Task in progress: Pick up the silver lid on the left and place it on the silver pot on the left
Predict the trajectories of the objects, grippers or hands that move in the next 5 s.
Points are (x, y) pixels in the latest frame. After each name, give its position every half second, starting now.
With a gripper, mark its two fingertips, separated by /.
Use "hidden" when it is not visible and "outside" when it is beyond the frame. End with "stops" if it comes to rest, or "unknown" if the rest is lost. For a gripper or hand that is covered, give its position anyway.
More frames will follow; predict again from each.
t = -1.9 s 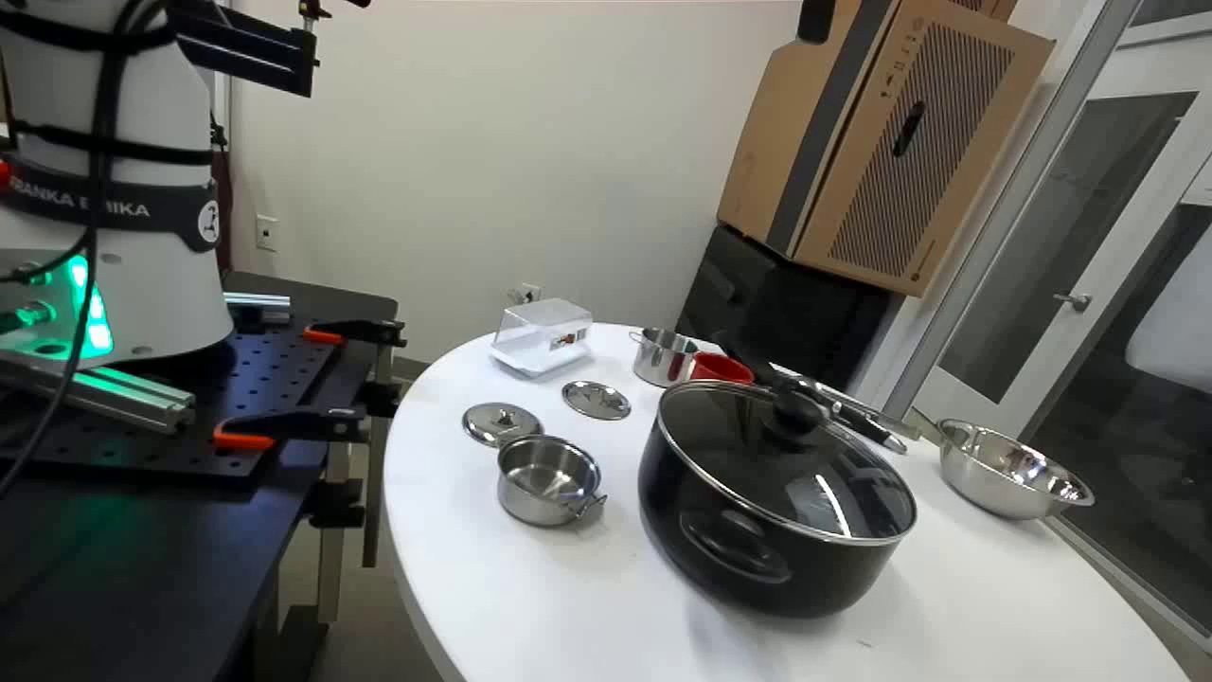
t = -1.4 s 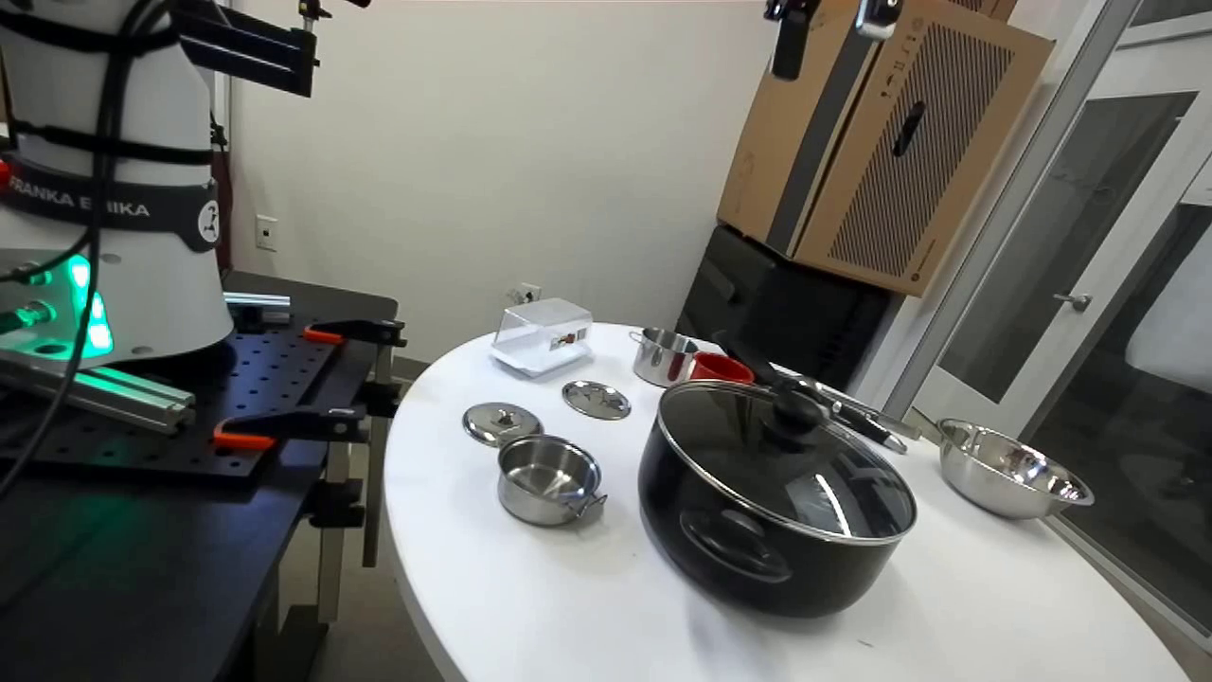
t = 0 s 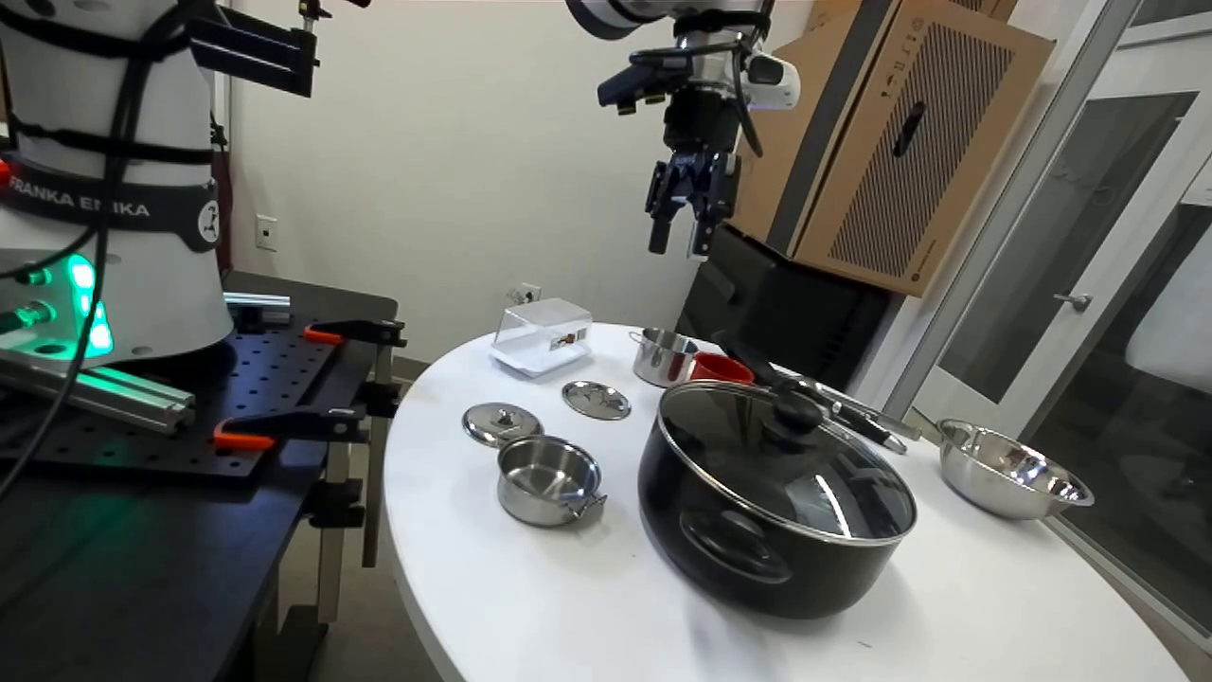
small flat silver lid: (597, 400) (597, 400) (597, 400) (597, 400) (597, 400) (597, 400) (597, 400) (597, 400) (599, 397) (617, 349) (643, 299)
gripper: (698, 262)/(659, 256) (654, 295)/(634, 276) (606, 336)/(602, 309) (589, 361)/(588, 331) (591, 380)/(591, 350) (594, 390)/(595, 361) (597, 399)/(598, 371) (597, 402)/(599, 388) (599, 398)/(599, 397) (617, 350)/(617, 349) (640, 287)/(640, 286)

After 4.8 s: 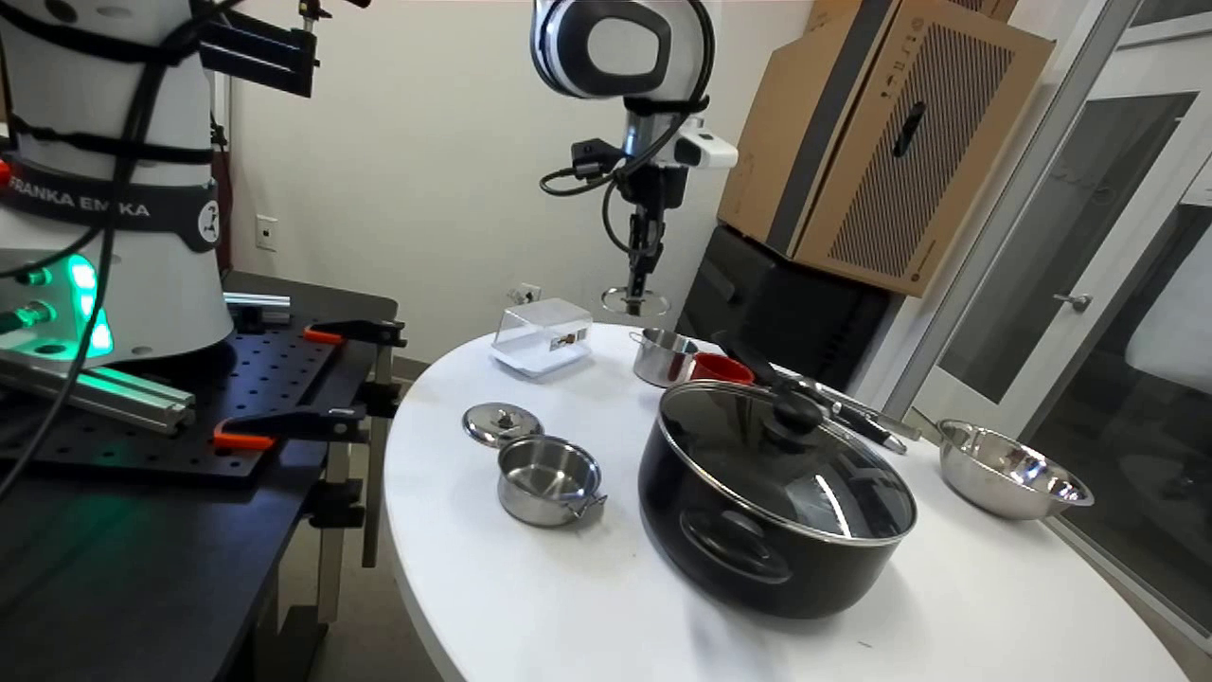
small flat silver lid: (634, 301) (656, 295) (672, 302) (676, 314) (675, 326) (674, 335) stops
gripper: (635, 301)/(635, 301) (656, 287)/(656, 287) (674, 300)/(674, 300) (676, 309)/(676, 309) (677, 326)/(677, 326) (675, 333)/(675, 333) (676, 334)/(676, 334) (676, 334)/(676, 333) (670, 332)/(669, 332) stops

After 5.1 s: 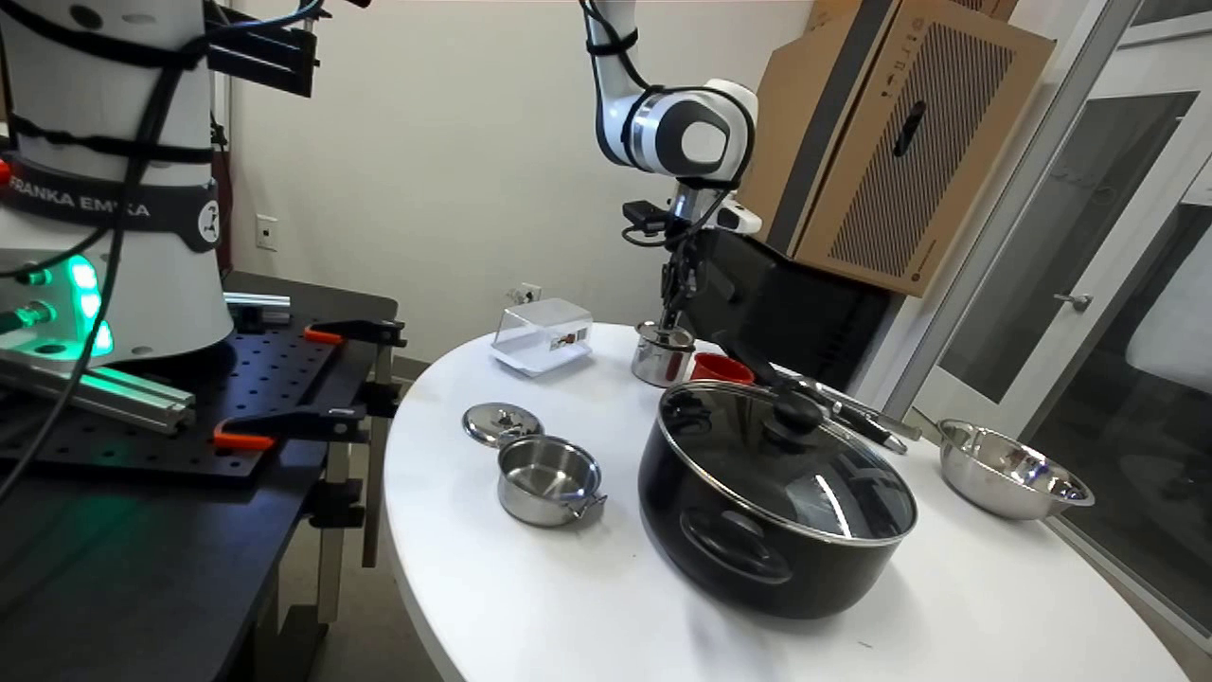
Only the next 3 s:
gripper: (666, 331)/(666, 331) (668, 330)/(668, 330) (670, 333)/(670, 332) (672, 337)/(671, 337) (673, 338)/(671, 336) (676, 345)/(668, 332) (677, 320)/(664, 301)

